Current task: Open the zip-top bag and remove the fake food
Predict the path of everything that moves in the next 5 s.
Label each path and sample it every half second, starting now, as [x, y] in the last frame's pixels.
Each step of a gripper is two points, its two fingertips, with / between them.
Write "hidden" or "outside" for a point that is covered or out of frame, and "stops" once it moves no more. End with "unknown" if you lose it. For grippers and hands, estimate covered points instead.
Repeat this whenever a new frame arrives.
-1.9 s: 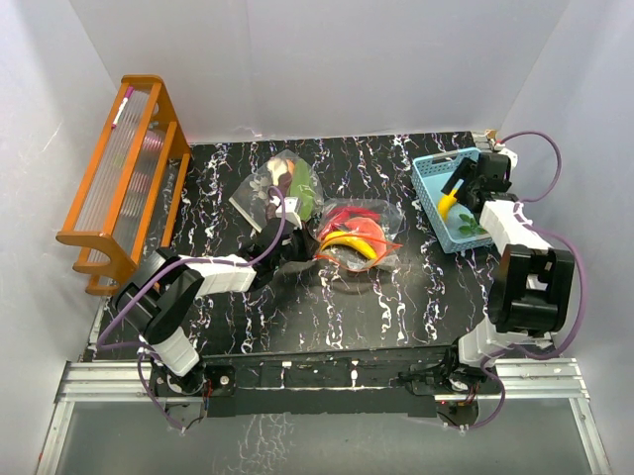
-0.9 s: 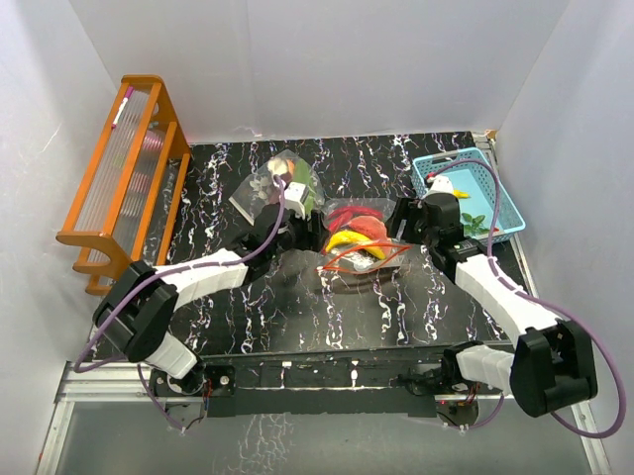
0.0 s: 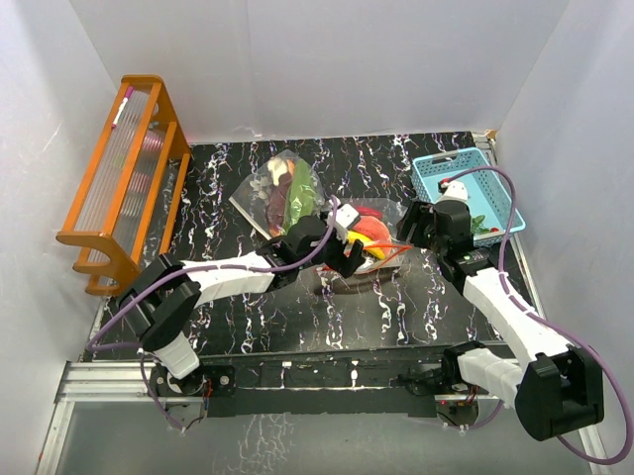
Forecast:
clear zip-top bag with orange zipper: [363, 236] [364, 236] [365, 236] [362, 235] [350, 229] [338, 224] [312, 227] [282, 257] [296, 265] stops
yellow toy banana: [358, 242] [359, 243] [361, 243] [358, 242] [351, 242] [344, 242] [318, 244] [281, 259] [297, 268] stops
toy watermelon slice: [371, 231] [372, 231] [372, 232] [370, 230] [354, 232] [337, 234] [323, 236] [282, 273] stops
red toy chili pepper: [355, 214] [355, 214] [356, 215] [353, 216] [340, 225] [326, 235] [298, 248] [270, 279] [286, 291] stops
robot's left gripper: [344, 239]/[364, 258] [349, 246]/[360, 256] [354, 249]/[355, 250] [357, 245]/[358, 246] [359, 240]/[360, 241] [357, 231]/[359, 232] [310, 190]/[312, 191] [299, 214]/[301, 214] [322, 230]/[324, 230] stops
robot's right gripper: [399, 224]/[423, 229] [398, 225]/[422, 231] [396, 231]/[416, 237] [381, 258]/[396, 266] [382, 258]/[386, 260] [379, 232]/[380, 233] [291, 208]/[293, 208] [316, 236]/[317, 235] [342, 235]/[370, 235] [412, 226]/[447, 231] [414, 222]/[449, 224]

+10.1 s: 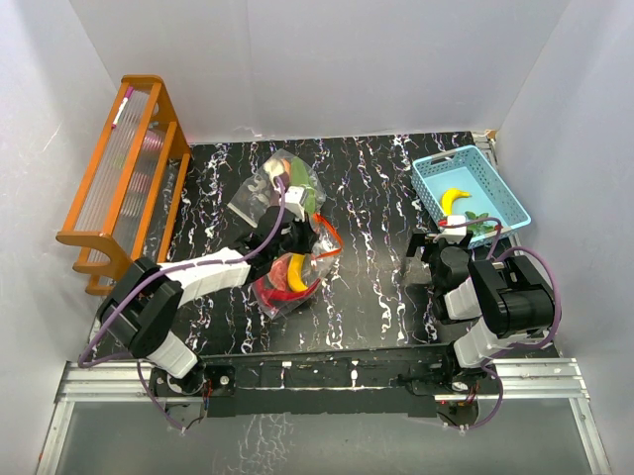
robot's right gripper: [414, 231]/[448, 233] [414, 231]/[448, 233] [414, 231]/[448, 233] [414, 231]/[448, 233] [414, 231]/[448, 233] [399, 199]/[434, 190] [372, 205]/[405, 196] [377, 209]/[382, 208] [334, 229]/[336, 229] [311, 246]/[312, 245] [306, 257]/[307, 257]

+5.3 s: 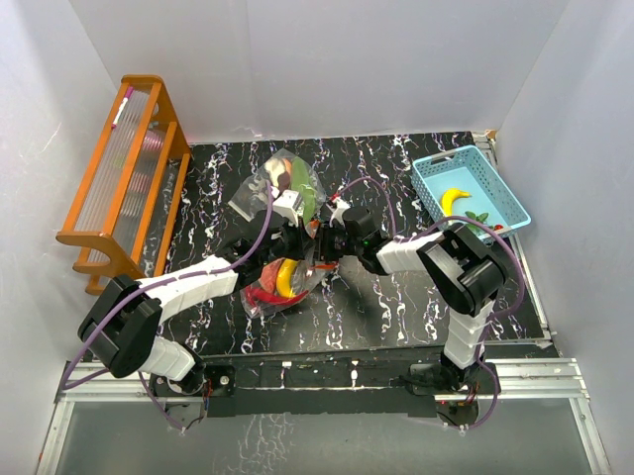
yellow toy banana: [285, 273] [283, 272] [280, 273] [278, 276] [280, 278] [282, 278] [282, 278] [282, 279] [283, 280] [291, 279] [299, 276]
red toy chili pepper: [275, 298] [275, 297] [272, 298] [271, 301] [270, 304] [272, 307] [275, 308] [274, 308] [273, 308] [282, 307] [293, 305]
robot's left gripper: [313, 241]/[315, 241] [309, 238]/[311, 239] [306, 240]/[307, 240] [283, 235]/[307, 239] [274, 249]/[276, 249] [279, 269]/[280, 269] [284, 270]/[286, 270] [286, 270]/[288, 269] [272, 265]/[273, 265] [279, 273]/[280, 273] [289, 273]/[290, 273]
robot's right gripper: [302, 254]/[305, 254] [289, 252]/[303, 252] [285, 253]/[299, 253] [286, 254]/[288, 254] [284, 261]/[286, 261] [288, 263]/[290, 263] [292, 265]/[294, 264] [291, 266]/[295, 266] [291, 267]/[294, 266] [292, 268]/[295, 267] [293, 267]/[301, 264]

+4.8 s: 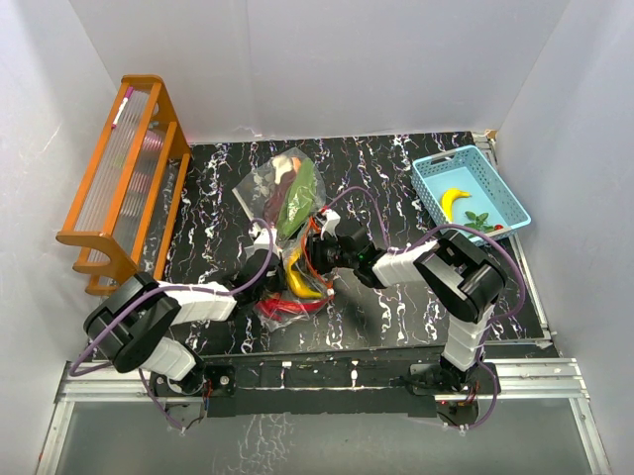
clear zip-top bag with orange zipper: [291, 278] [293, 279] [295, 280] [332, 261] [375, 231] [377, 225] [380, 228] [381, 229] [381, 229] [388, 227] [371, 238]
yellow toy banana: [298, 277] [301, 275] [305, 271] [346, 231] [401, 187] [416, 173] [453, 179] [448, 195] [443, 200] stops
yellow toy banana: [451, 203] [451, 203] [451, 203] [451, 203] hidden hidden [451, 203] [462, 202] [467, 200] hidden [468, 200]
toy watermelon slice: hidden hidden hidden hidden [371, 229] [357, 232] [359, 235] [360, 236] [360, 236] [366, 234] [347, 239]
red toy chili pepper: [292, 306] [294, 304] [298, 303] [328, 290] [372, 263] [372, 260] [373, 259] [373, 259] [373, 259] [380, 256] [360, 266]
robot's left gripper: [286, 274]/[288, 274] [293, 273]/[294, 274] [291, 272]/[292, 272] [303, 268]/[304, 268] [302, 273]/[304, 273] [306, 274]/[307, 274] [307, 275]/[308, 275] [307, 275]/[308, 276] [311, 265]/[323, 267] [368, 235]/[379, 236] [349, 251]/[358, 253]
robot's right gripper: [291, 267]/[298, 265] [292, 274]/[306, 269] [293, 271]/[301, 269] [341, 223]/[349, 222] [408, 183]/[417, 186] [404, 180]/[413, 182] [455, 158]/[464, 163] [450, 171]/[477, 187] [411, 177]/[424, 180] [412, 196]/[423, 198] [411, 205]/[422, 207]

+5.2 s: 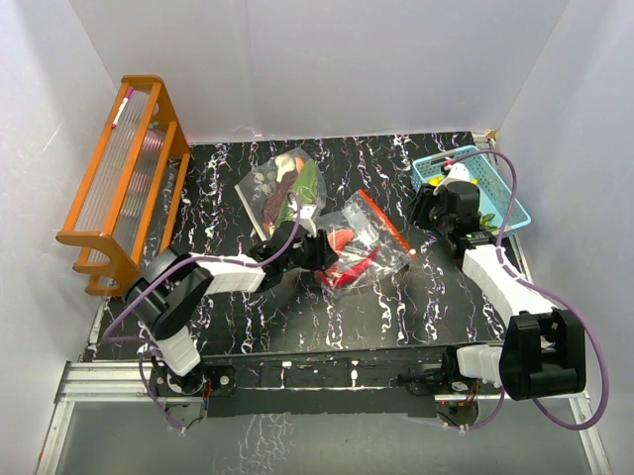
clear zip-top bag with orange zipper: [361, 243] [353, 248] [350, 249] [348, 250] [345, 251] [343, 252] [344, 252] stops
toy watermelon slice: [337, 242] [331, 244] [330, 245] [328, 247] [325, 248] [323, 250] [322, 251] stops
red toy chili pepper: [349, 272] [340, 273] [337, 274] [334, 275] [330, 277] [328, 279] [329, 280] stops
robot's left gripper: [327, 255]/[337, 257] [315, 258]/[326, 260] [314, 261]/[325, 262] [313, 262]/[324, 263] [310, 264]/[321, 265] [312, 266]/[315, 267] stops
robot's right gripper: [406, 209]/[416, 211] [387, 237]/[392, 238] [375, 243]/[379, 244] [381, 218]/[386, 219] [371, 235]/[372, 236] [364, 246]/[366, 246] [367, 232]/[369, 233] [384, 222]/[387, 223] [362, 235]/[365, 235] [359, 241]/[362, 241] [347, 261]/[349, 262]

